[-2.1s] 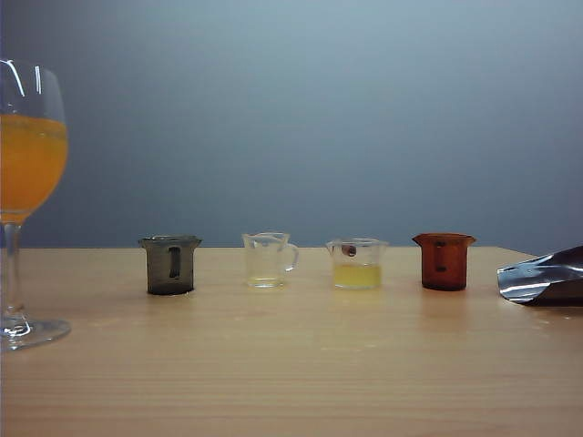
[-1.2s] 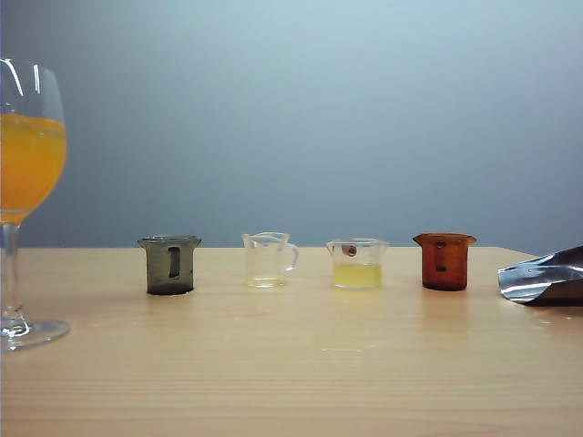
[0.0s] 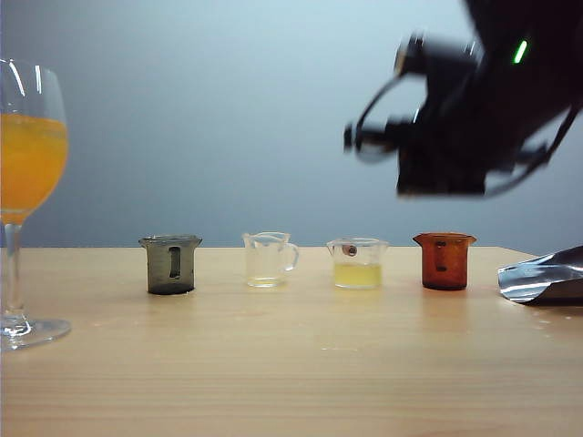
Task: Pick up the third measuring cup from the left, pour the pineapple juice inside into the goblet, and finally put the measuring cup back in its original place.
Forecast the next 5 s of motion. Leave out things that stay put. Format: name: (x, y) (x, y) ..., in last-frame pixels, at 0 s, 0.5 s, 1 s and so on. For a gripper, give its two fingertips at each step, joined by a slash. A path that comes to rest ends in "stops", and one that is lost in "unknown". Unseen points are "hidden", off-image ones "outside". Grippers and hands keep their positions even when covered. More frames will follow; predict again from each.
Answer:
clear measuring cup with wooden handle: (356, 263) (356, 263) (351, 263) (345, 262) (347, 261) (345, 239) (312, 102) (221, 33) (161, 38) (129, 38) (121, 34)
robot's left gripper: outside (112, 0)/(112, 0) (103, 14)/(103, 14) (99, 18)/(99, 18) (81, 37)/(81, 37) (41, 6)/(41, 6) outside outside outside outside outside
robot's right gripper: (399, 188)/(402, 188) (328, 265)/(399, 270) (303, 279)/(370, 283) (304, 262)/(364, 268) (311, 273)/(372, 276) (314, 247)/(354, 249) (280, 108)/(318, 116) (177, 30)/(221, 47) (102, 46)/(150, 63) (92, 47)/(139, 56) (80, 46)/(125, 45)

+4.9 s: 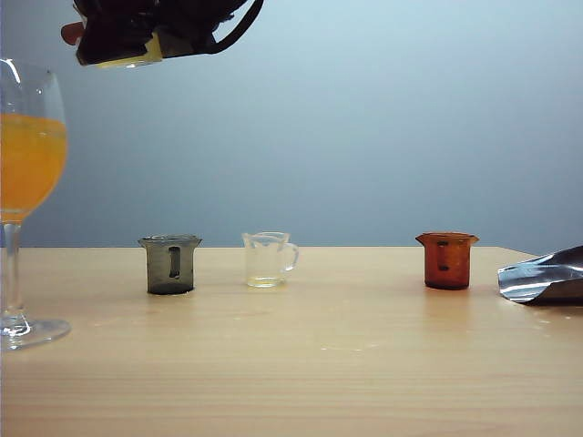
clear measuring cup with wooden handle: (123, 34) (109, 39) (91, 36) (81, 39) (74, 43) (70, 44) (69, 38) (68, 33) (66, 26) (64, 20) (64, 19)
robot's right gripper: (80, 46)/(126, 48) (69, 58)/(113, 50) (50, 44)/(95, 36) (45, 55)/(87, 41) (51, 72)/(88, 52) (48, 72)/(78, 44) (53, 71)/(79, 40) (52, 61)/(77, 28) (52, 57)/(76, 22) (52, 49)/(74, 12) (53, 50)/(72, 10)

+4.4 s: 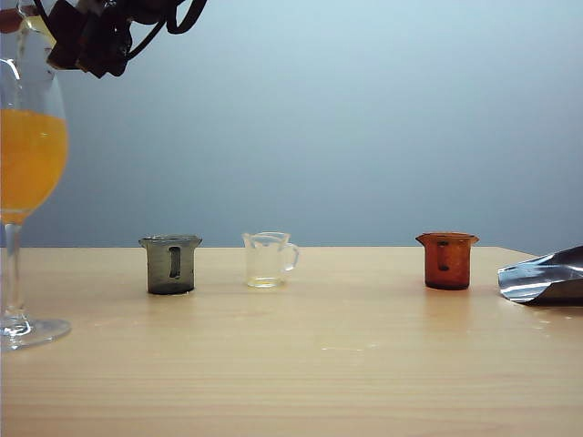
clear measuring cup with wooden handle: (64, 20) (64, 19) (64, 18) (63, 17) (62, 15) (60, 14) (56, 14) (54, 14) (55, 13) (151, 40) (247, 91)
robot's right gripper: (52, 49)/(74, 12) (53, 50)/(72, 10) (55, 51)/(71, 9) (56, 50)/(68, 5) (58, 52)/(66, 4) (59, 51)/outside (62, 52)/outside (64, 52)/outside (62, 51)/outside (111, 61)/(154, 55) (261, 100)/(300, 105)

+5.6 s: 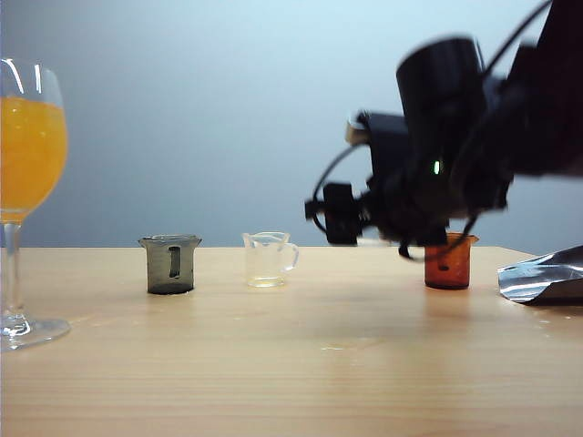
clear measuring cup with wooden handle: (372, 220) (361, 247) (359, 263) (352, 260) (351, 261) stops
robot's right gripper: (328, 228)/(371, 230) (326, 253)/(366, 255) (323, 273)/(363, 274) (309, 268)/(369, 270) (313, 272)/(373, 274) (311, 269)/(372, 275) (327, 260)/(391, 268) (366, 128)/(371, 131) (503, 34)/(506, 36) outside outside

